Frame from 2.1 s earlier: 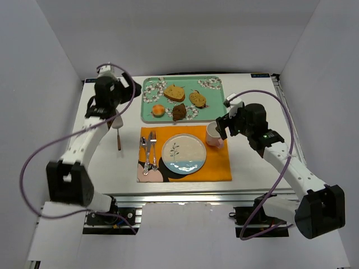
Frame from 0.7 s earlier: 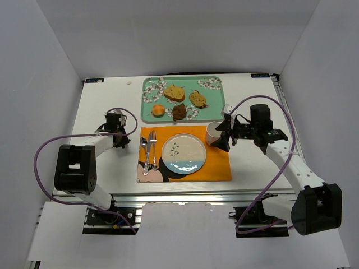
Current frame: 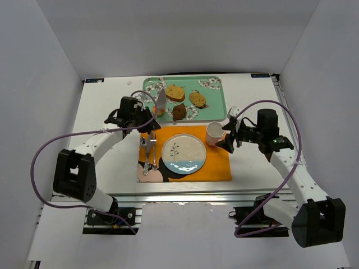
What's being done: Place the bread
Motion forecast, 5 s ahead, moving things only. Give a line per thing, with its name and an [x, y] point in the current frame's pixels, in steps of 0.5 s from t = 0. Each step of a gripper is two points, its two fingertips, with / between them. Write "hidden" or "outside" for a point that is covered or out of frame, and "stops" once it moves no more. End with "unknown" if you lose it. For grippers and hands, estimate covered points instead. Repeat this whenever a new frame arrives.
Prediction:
round bread roll: [158, 110] [158, 110] [158, 110] [157, 109] [151, 107] [150, 107] [149, 107] [147, 106] stops
metal cake server with wooden handle: [158, 106] [162, 112] [164, 116] [162, 116] [156, 113] [155, 114] [154, 116] [151, 115] stops
robot's left gripper: [158, 128]/[160, 127] [163, 133]/[164, 133] [164, 135]/[165, 135] [160, 135]/[162, 134] [154, 130]/[156, 130] [153, 135]/[154, 135] [151, 135]/[153, 135] [148, 134]/[149, 134] [148, 135]/[149, 135] [148, 136]/[149, 135] [149, 132]/[150, 131]

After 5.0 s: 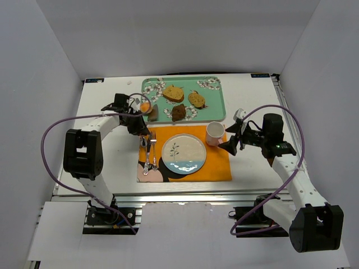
round bread roll: [145, 108] [147, 103] [147, 102] [146, 103] [146, 103] [145, 101] [146, 99] [147, 97] [147, 95] [147, 91] [149, 96]
metal cake server with wooden handle: [150, 117] [152, 108] [152, 108] [151, 115] [149, 115] [145, 112] [145, 109] [146, 106] [145, 104] [145, 103] [148, 109]
robot's left gripper: [148, 134]/[149, 133] [151, 124]/[152, 123] [151, 126]/[152, 126] [149, 132]/[150, 132] [146, 133]/[148, 133] [142, 131]/[144, 131] [143, 127]/[145, 127] [143, 125]/[144, 125] [143, 125]/[144, 125] [143, 126]/[144, 126] [144, 133]/[145, 133]

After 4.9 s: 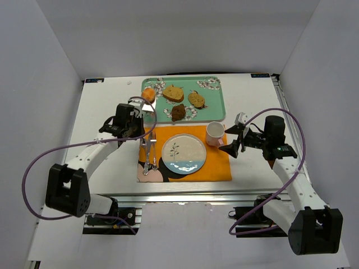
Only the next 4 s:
round bread roll: [148, 95] [158, 103] [171, 118] [182, 139] [189, 148] [194, 153] stops
metal cake server with wooden handle: [146, 108] [156, 116] [167, 129] [176, 143] [168, 135] [133, 114] [117, 122] [122, 119] [125, 118]
robot's left gripper: [143, 132]/[144, 132] [150, 142]/[152, 142] [160, 156]/[162, 156] [161, 170]/[162, 170] [158, 166]/[160, 167] [139, 144]/[140, 144] [128, 142]/[129, 142] [116, 142]/[128, 139] unknown

